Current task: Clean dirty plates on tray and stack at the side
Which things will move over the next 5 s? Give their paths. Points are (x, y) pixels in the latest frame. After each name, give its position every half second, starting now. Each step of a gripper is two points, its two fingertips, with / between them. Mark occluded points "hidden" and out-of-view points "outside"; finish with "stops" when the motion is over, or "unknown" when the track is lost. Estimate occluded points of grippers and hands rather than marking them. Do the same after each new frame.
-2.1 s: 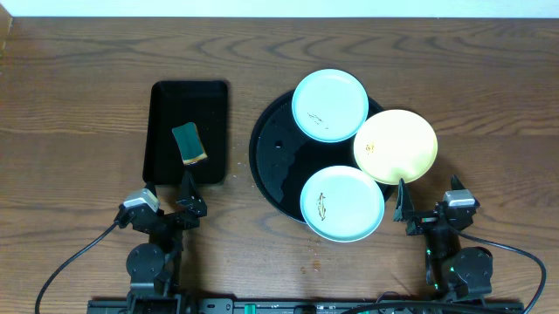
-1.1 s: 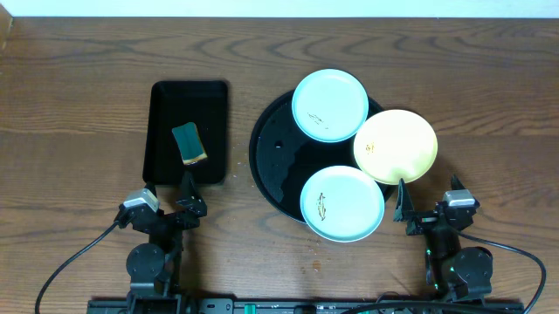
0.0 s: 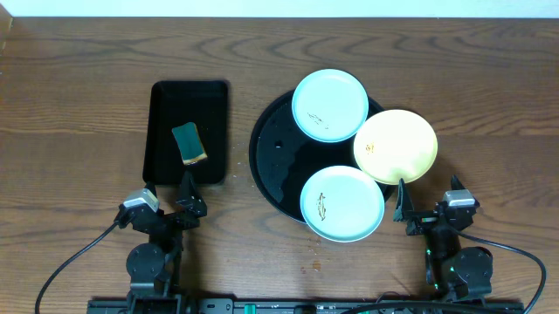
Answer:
light blue plate: (342, 203) (342, 203) (342, 203) (342, 203) (342, 203) (342, 203) (342, 203) (342, 203) (340, 203) (335, 204) (330, 202)
robot's right gripper: (401, 180)/(449, 177) (399, 181)/(446, 177) (419, 172)/(470, 173) (413, 149)/(452, 149) (387, 207)/(406, 211) (368, 228)/(388, 232) (364, 228)/(380, 233) (372, 215)/(389, 221) (371, 217)/(383, 222) (372, 218)/(378, 221) (369, 203)/(369, 203)

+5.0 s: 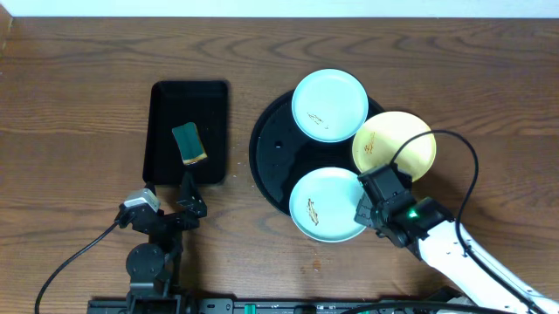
light blue plate: (331, 204) (325, 179) (324, 177) (325, 174) (323, 174) (320, 176) (318, 176) (316, 176) (319, 180) stops
robot's left gripper: (150, 184)/(186, 174) (150, 184)/(186, 174) (150, 184)/(186, 174) (150, 184)/(186, 174) (150, 184)/(186, 174) (150, 184)/(186, 174) (150, 184)/(186, 174) (162, 190)/(197, 182) (150, 142)/(194, 135) (151, 154)/(193, 147) (158, 156)/(196, 146)
robot's right gripper: (370, 207)/(370, 207) (368, 176)/(368, 176) (362, 173)/(362, 173) (365, 170)/(365, 170) (364, 173)/(364, 173) (359, 175)/(359, 175) (357, 174)/(357, 174) (356, 173)/(356, 173) (349, 174)/(361, 175) (353, 180)/(360, 181) (354, 183)/(362, 183)

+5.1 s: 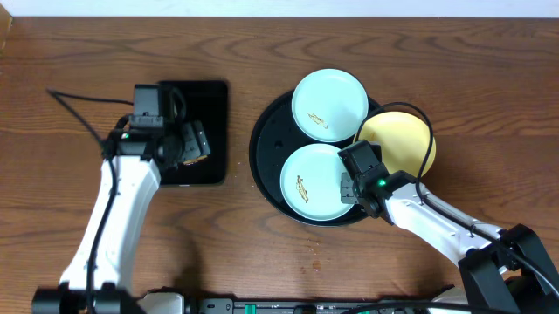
robot's left gripper: (161, 150)/(198, 140) (176, 158)/(206, 150) (191, 150)/(193, 149) (169, 137)/(199, 128) (174, 134)/(199, 127) (177, 148)/(205, 140) (179, 144)/(206, 137) (179, 145)/(206, 138) (177, 141)/(204, 135) (177, 142)/(203, 136) (188, 139)/(191, 139)
robot's right gripper: (354, 185)/(360, 185) (354, 184)/(358, 185) (353, 183)/(357, 184) (352, 183)/(358, 183) (351, 182)/(358, 183) (349, 178)/(361, 179) (352, 174)/(352, 174) (350, 182)/(357, 183) (347, 178)/(358, 179) (345, 173)/(356, 174) (347, 172)/(353, 173)

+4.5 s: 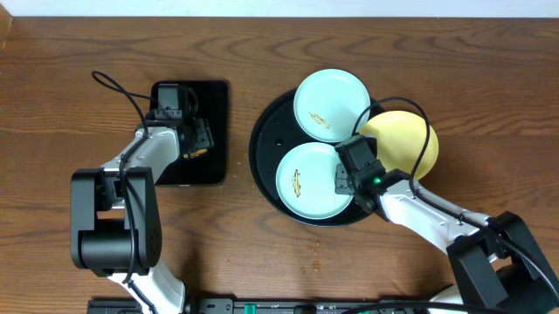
green and yellow sponge: (190, 140) (188, 134) (178, 115) (161, 85) (167, 88) (171, 90) (185, 96) (235, 121) (275, 143) (277, 157) (285, 164)
robot's left gripper: (177, 142)/(203, 136) (188, 139)/(191, 139) (170, 100)/(173, 99) (159, 92)/(162, 91) (163, 97)/(165, 96) (167, 103)/(169, 103) (178, 103)/(180, 102) (217, 111)/(219, 111) (273, 147)/(275, 147) (277, 157)/(279, 157) (283, 165)/(285, 165)

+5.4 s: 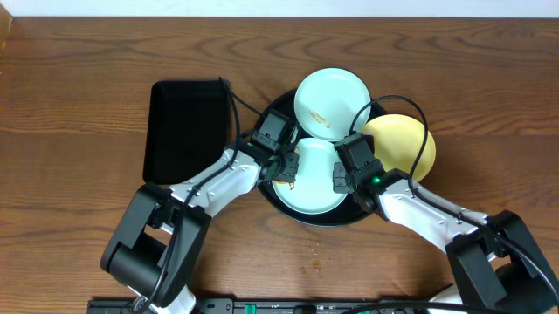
light blue plate: (311, 176) (311, 176) (311, 176) (311, 176) (311, 176) (310, 176) (310, 176) (310, 175) (323, 160) (339, 141) (321, 148)
green and yellow sponge: (286, 166) (286, 168) (294, 171) (302, 169) (289, 148) (222, 122) (213, 130) (204, 138) (198, 143) stops
robot's left gripper: (284, 165)/(285, 165) (284, 168)/(285, 168) (293, 173)/(294, 174) (302, 178)/(303, 178) (294, 133)/(296, 133) (208, 126)/(210, 125) (181, 136)/(206, 133) (174, 137)/(208, 132) stops
robot's right gripper: (348, 172)/(348, 172) (348, 172)/(348, 172) (348, 172)/(348, 172) (348, 172)/(348, 172) (348, 172)/(348, 172) (346, 173)/(349, 173) (342, 174)/(354, 174) (347, 173)/(347, 173) (358, 136)/(358, 136) (371, 120)/(371, 120) (340, 133)/(340, 133)

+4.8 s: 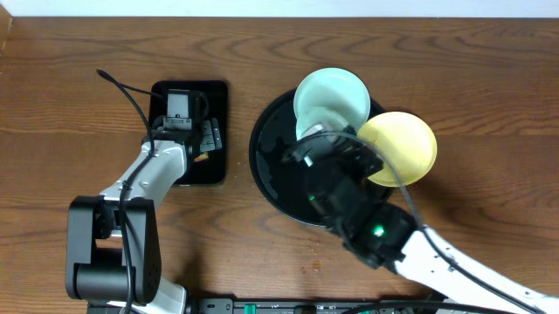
light blue plate: (327, 145) (313, 152) (396, 141) (479, 131) (497, 143) stops
robot's right gripper: (347, 130)/(347, 130) (329, 140)/(329, 140) (409, 110)/(409, 110) (537, 138)/(537, 138) (549, 163)/(550, 165) (510, 125)/(528, 143) (408, 124)/(424, 124) (420, 134)/(438, 135) (426, 149)/(441, 151) (426, 156)/(433, 157) (430, 150)/(430, 150)

